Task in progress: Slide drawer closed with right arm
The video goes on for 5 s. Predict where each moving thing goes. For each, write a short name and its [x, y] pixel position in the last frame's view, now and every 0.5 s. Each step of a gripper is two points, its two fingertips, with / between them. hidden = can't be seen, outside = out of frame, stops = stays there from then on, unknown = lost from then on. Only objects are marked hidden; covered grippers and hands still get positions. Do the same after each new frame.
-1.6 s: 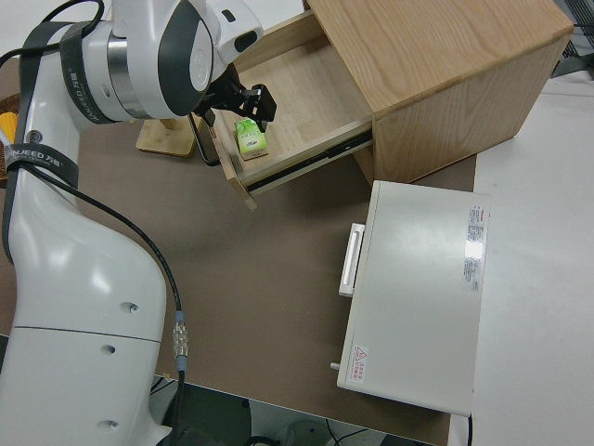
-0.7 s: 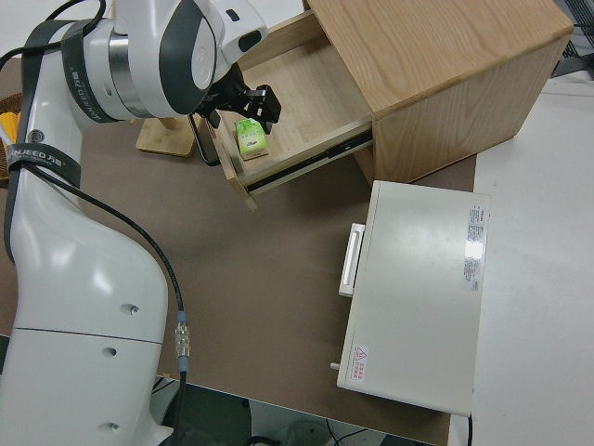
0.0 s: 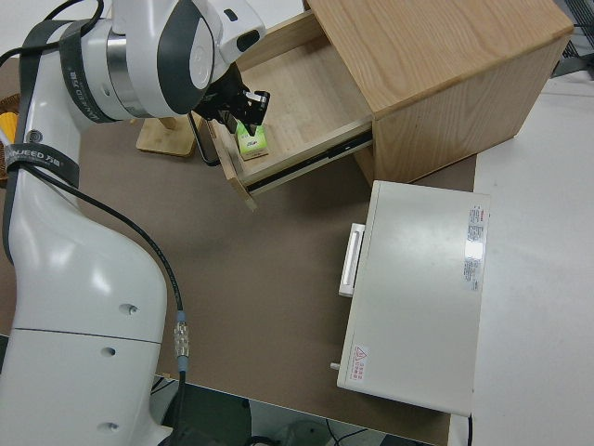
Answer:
black robot gripper: [232, 132]/[252, 136] [235, 136]/[247, 138] [235, 139]/[239, 140] [213, 140]/[218, 141] [192, 140]/[197, 141] [186, 147]/[191, 147] [185, 156]/[191, 154] [185, 165]/[191, 161] [188, 164]/[195, 160] [193, 160]/[199, 157] [197, 158]/[204, 154]

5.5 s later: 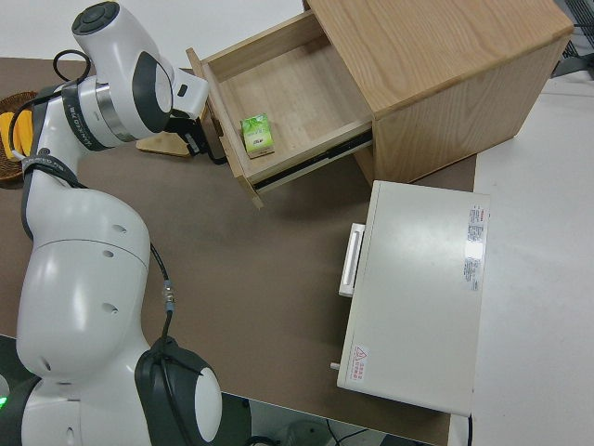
wooden drawer with black handle: [285, 106] [305, 97] [324, 89] [343, 80] [359, 73] [371, 69] [374, 68] stops
small green box: [257, 135] [282, 123] [306, 112] [326, 103] hidden hidden hidden hidden hidden hidden hidden
black robot gripper: [202, 154]/[209, 151] [229, 145]/[235, 142] [255, 136]/[261, 133] [280, 129]/[287, 125] [303, 126]/[310, 122] [319, 125]/[325, 121] [321, 124]/[327, 121] [322, 123]/[328, 119] [291, 129]/[297, 127] [260, 134]/[265, 134] [232, 139]/[238, 141]

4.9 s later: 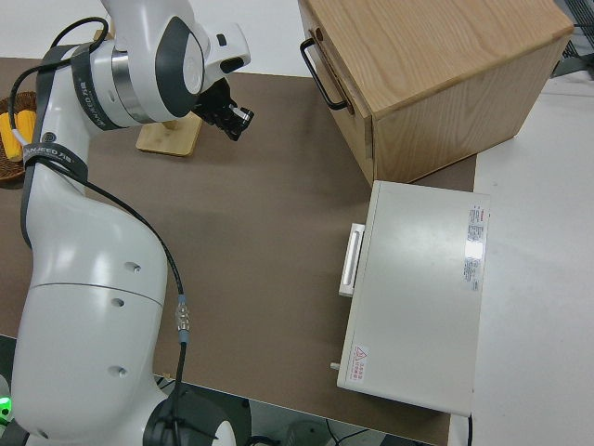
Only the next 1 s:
black robot gripper: [233, 139]/[238, 140] [226, 139]/[244, 144] [220, 139]/[250, 148]

